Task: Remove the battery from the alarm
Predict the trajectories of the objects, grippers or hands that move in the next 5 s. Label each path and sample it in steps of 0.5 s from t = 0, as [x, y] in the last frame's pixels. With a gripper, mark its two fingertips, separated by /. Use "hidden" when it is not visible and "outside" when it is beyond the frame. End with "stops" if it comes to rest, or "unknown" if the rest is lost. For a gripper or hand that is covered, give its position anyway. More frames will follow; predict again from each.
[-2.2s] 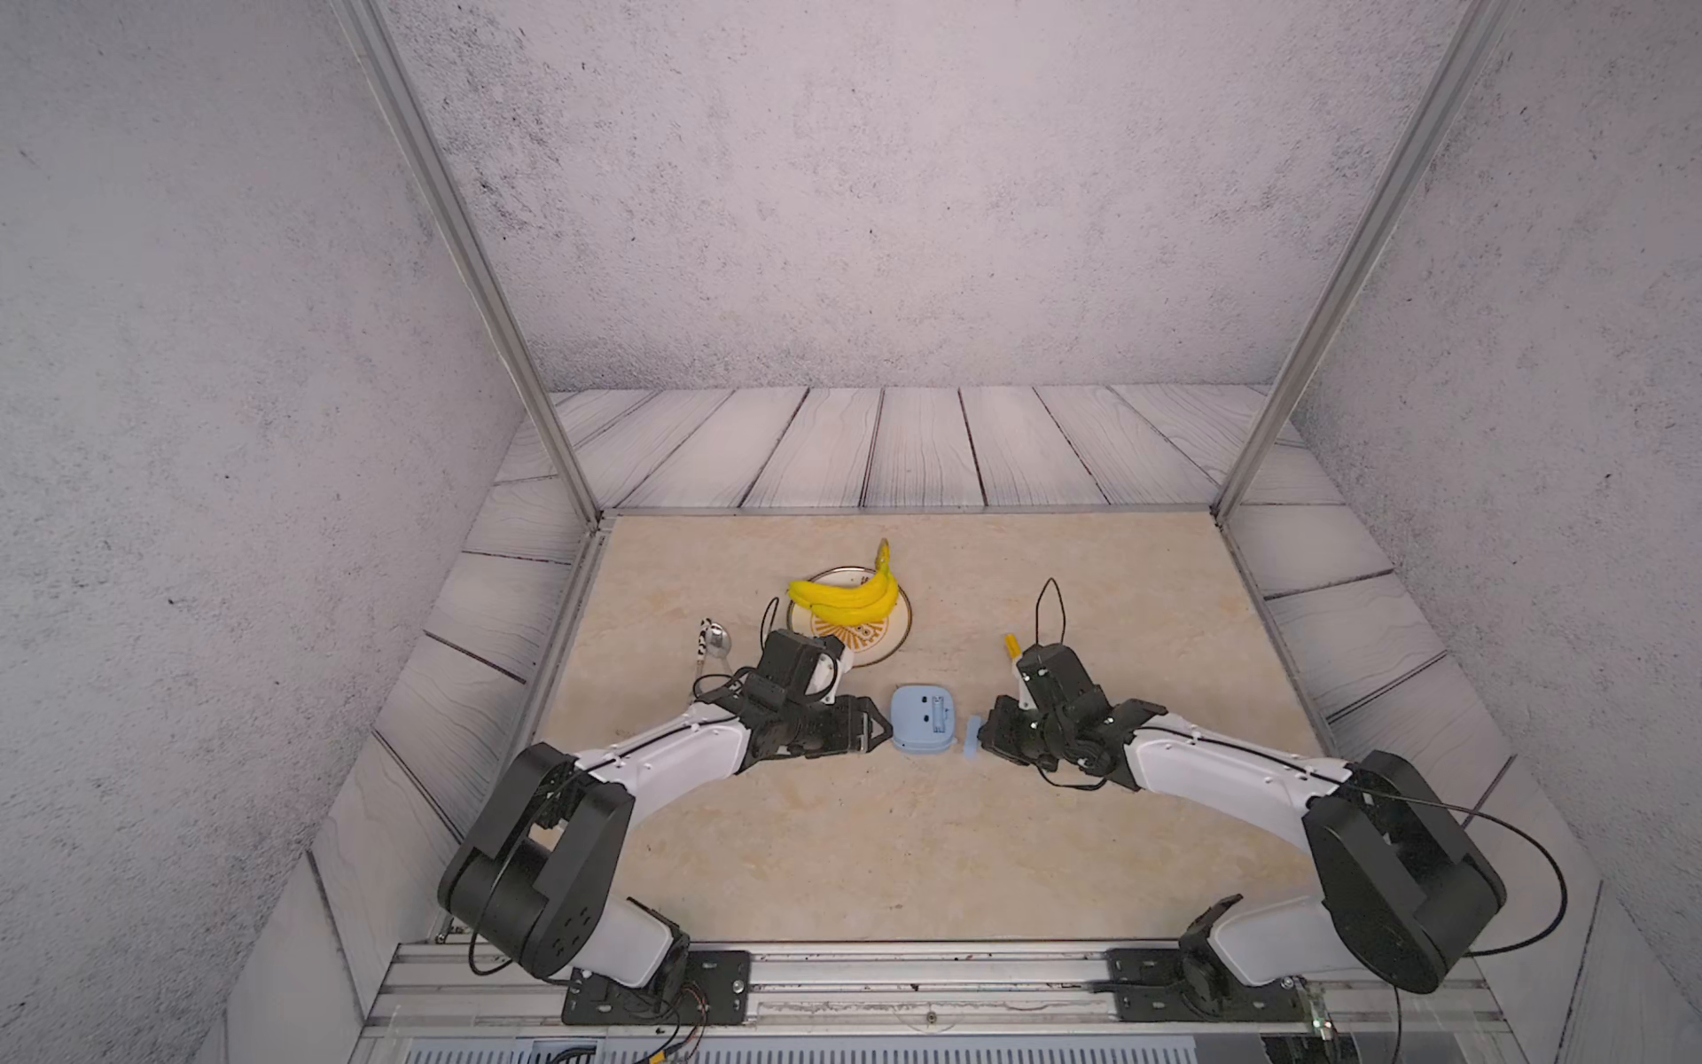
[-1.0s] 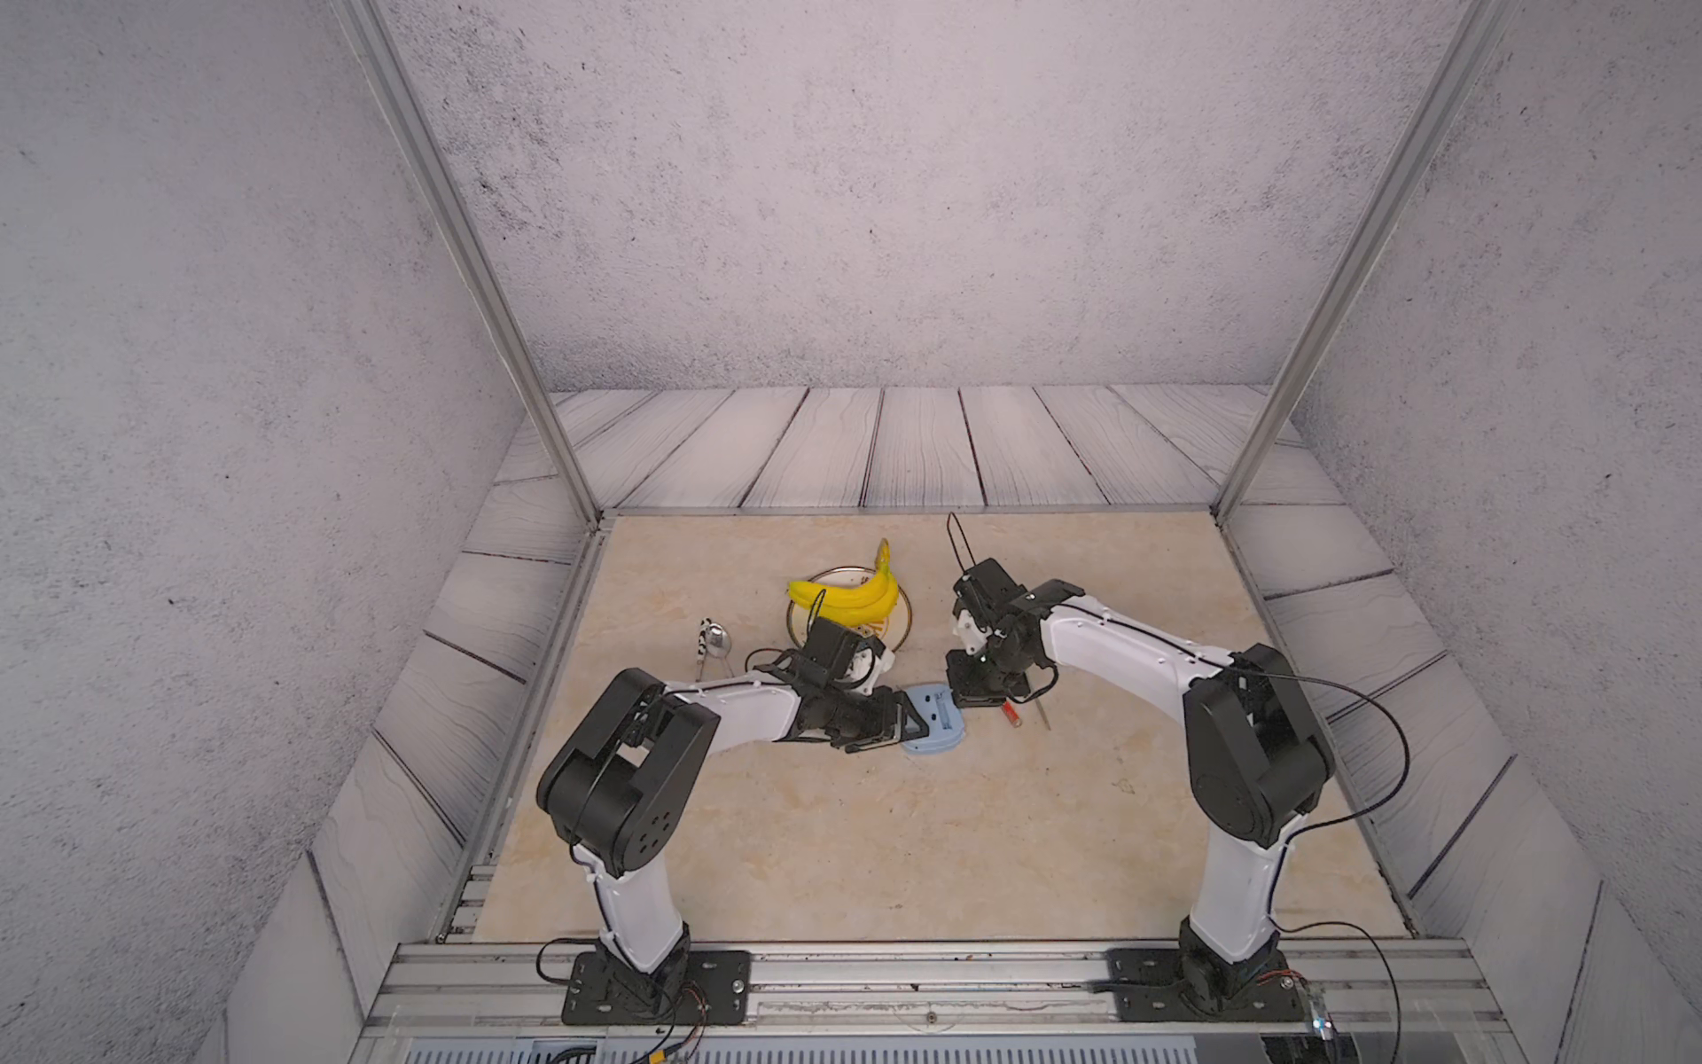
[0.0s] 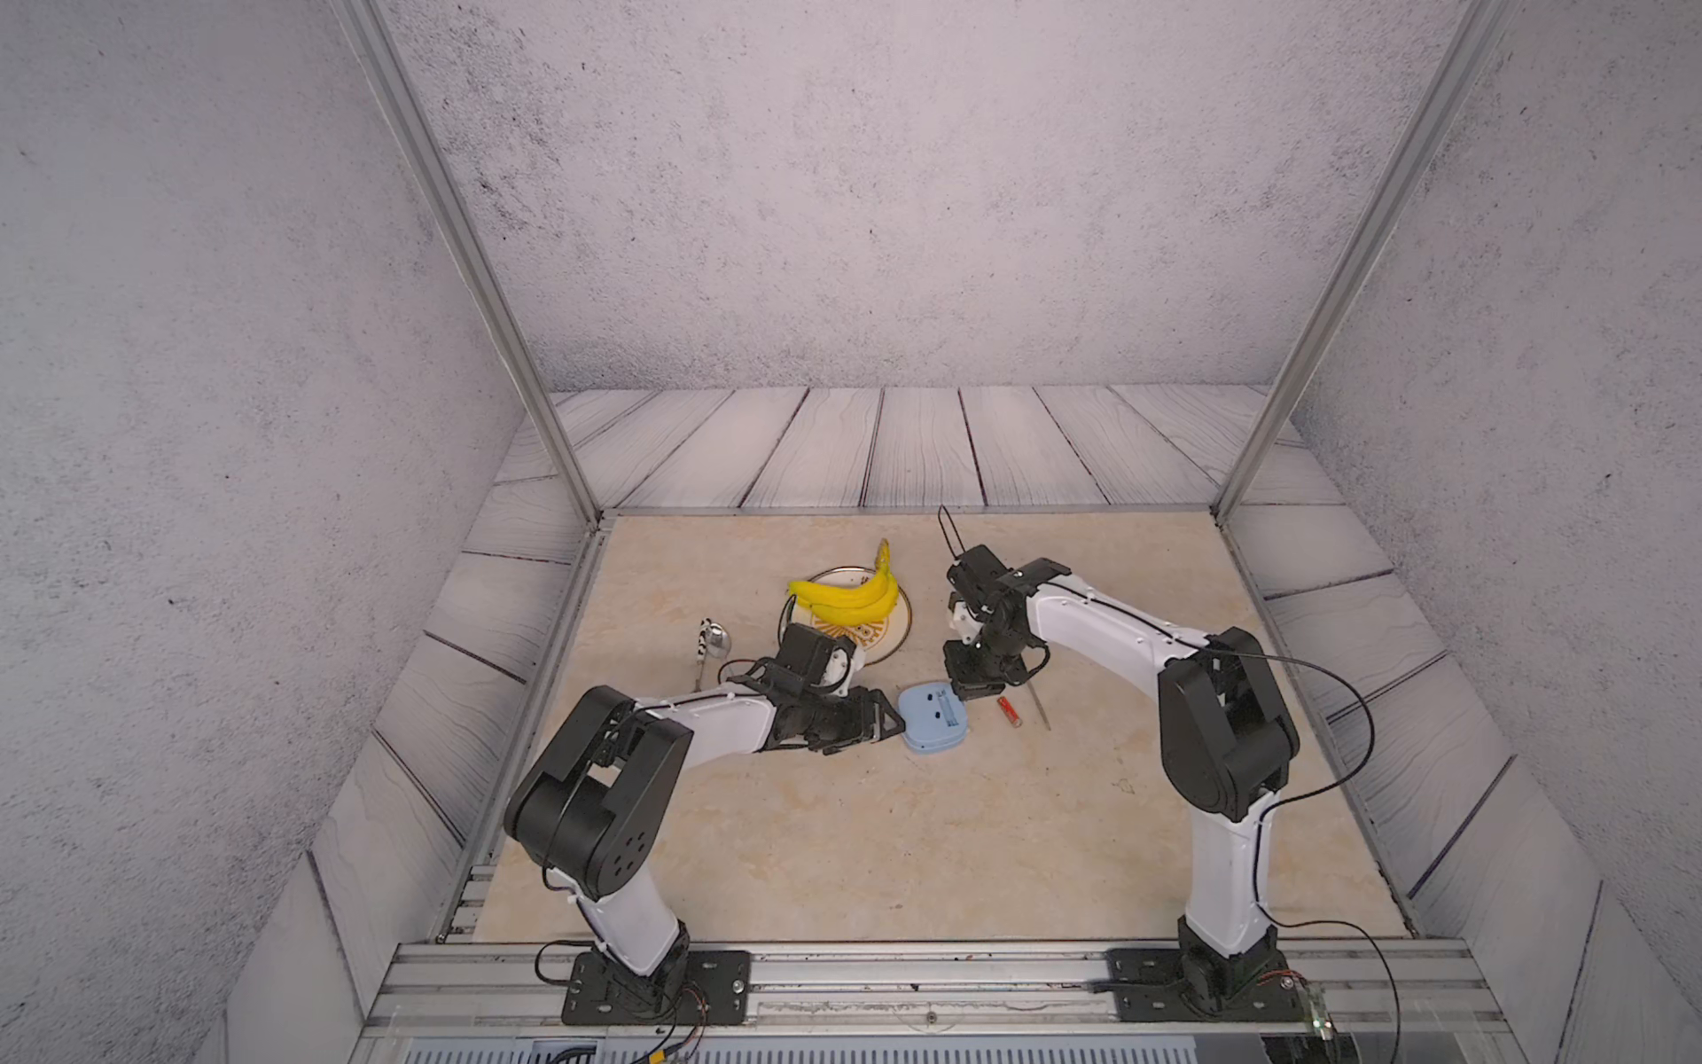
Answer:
robot's left gripper: [873, 735]/[904, 726] [873, 733]/[904, 724] [873, 733]/[904, 724] [873, 733]/[905, 724] [868, 727]/[899, 718] [859, 730]/[892, 719] [848, 720]/[879, 708] [831, 714]/[862, 701] [833, 719]/[861, 706] [841, 715]/[865, 703] [845, 711]/[869, 700]
robot's right gripper: [959, 697]/[961, 697] [953, 701]/[954, 701] [951, 702]/[952, 701] [945, 701]/[949, 701] [943, 704]/[966, 701] [948, 709]/[971, 705] [931, 721]/[963, 717] [897, 754]/[930, 745] [913, 728]/[957, 685] [904, 738]/[936, 685] [895, 743]/[922, 694]

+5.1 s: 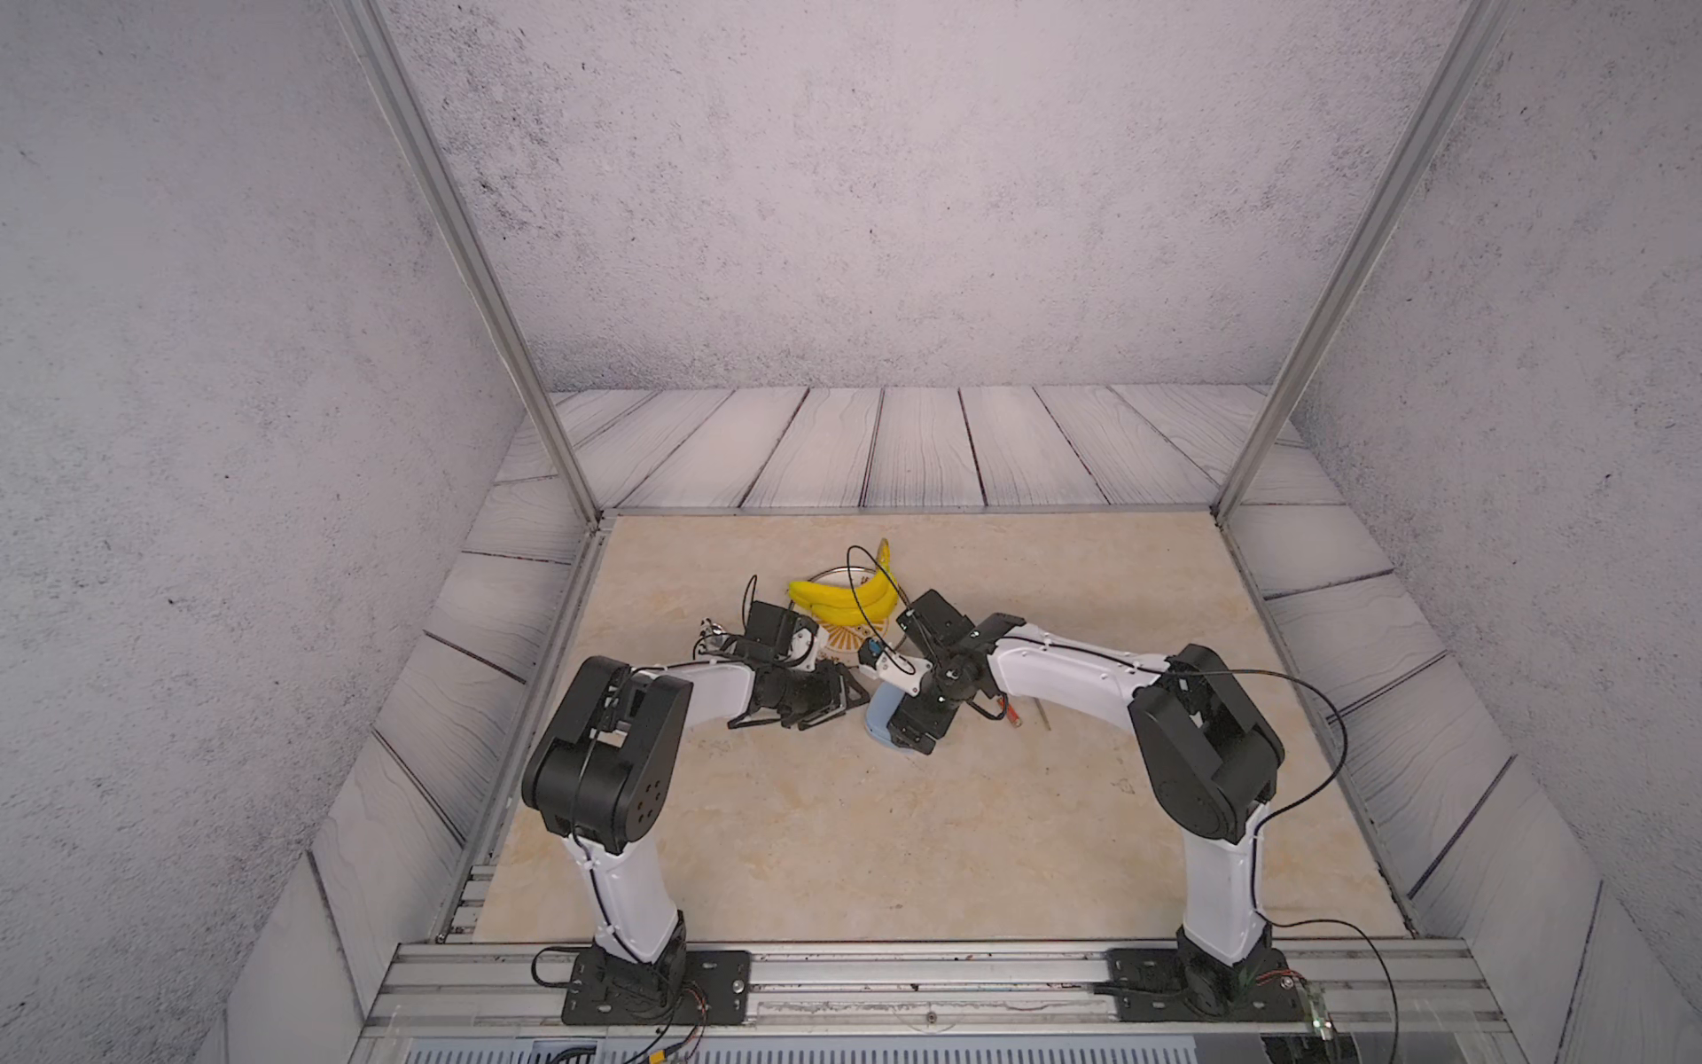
light blue alarm clock: [899, 713] [907, 700] [902, 678] [902, 679] [891, 687] [882, 709] [897, 709] [924, 726] [934, 727] stops
robot's left gripper: [845, 711]/[869, 699] [852, 693]/[880, 676] [885, 679]/[899, 667] [890, 681]/[900, 671] [863, 678]/[882, 674] [862, 701]/[887, 710] [886, 701]/[910, 722] [930, 706]/[947, 732] [939, 717]/[949, 742] [944, 719]/[958, 754] [946, 721]/[969, 770]
robot's right gripper: [895, 743]/[921, 694] [903, 732]/[933, 681] [899, 714]/[932, 662] [903, 717]/[940, 662] [958, 696]/[1010, 644] [1076, 683]/[1150, 673] [1095, 682]/[1172, 688] stops

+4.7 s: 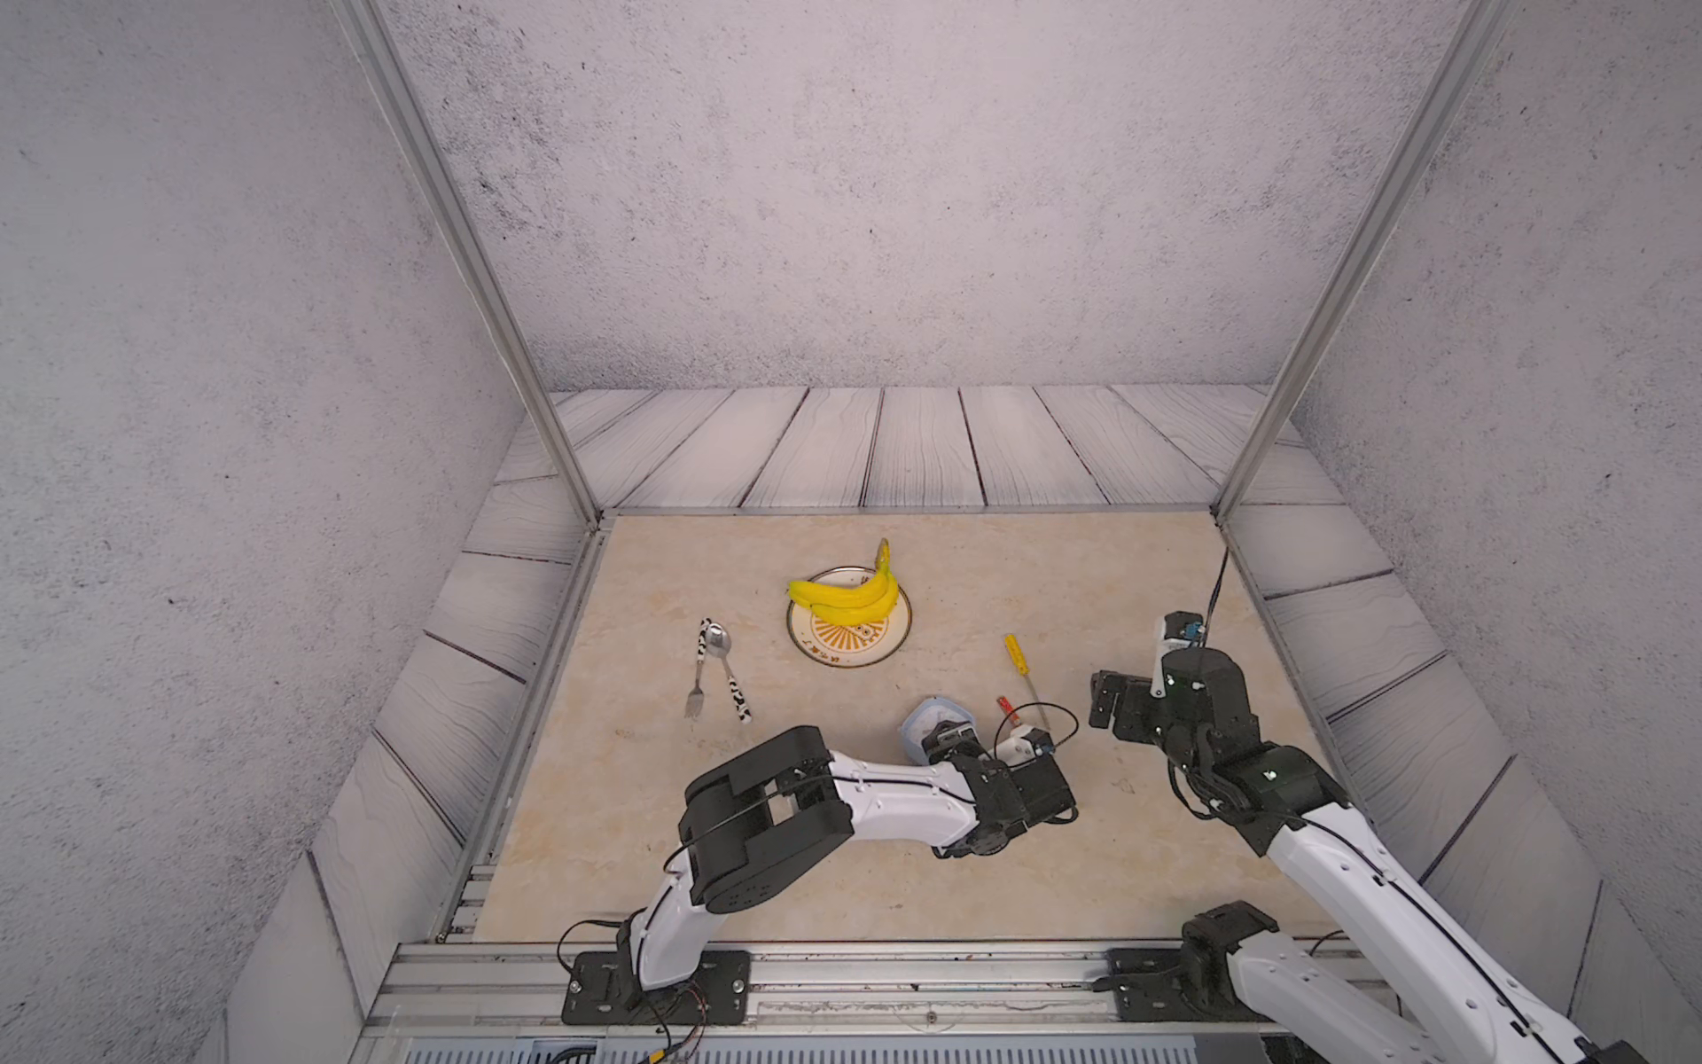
robot's left gripper: [944, 726]/[961, 767] [944, 710]/[976, 765] [871, 653]/[935, 701] [731, 646]/[805, 650] [676, 668]/[751, 656] [662, 670]/[738, 655] [654, 670]/[731, 653] [621, 695]/[694, 670] [612, 686]/[681, 667] [625, 663]/[693, 650] [632, 651]/[698, 640]
robot's right gripper: [1096, 678]/[1171, 691] [1101, 672]/[1177, 683] [1112, 651]/[1192, 659] [1119, 662]/[1199, 671] [1114, 655]/[1187, 662] [1107, 654]/[1178, 657] stops

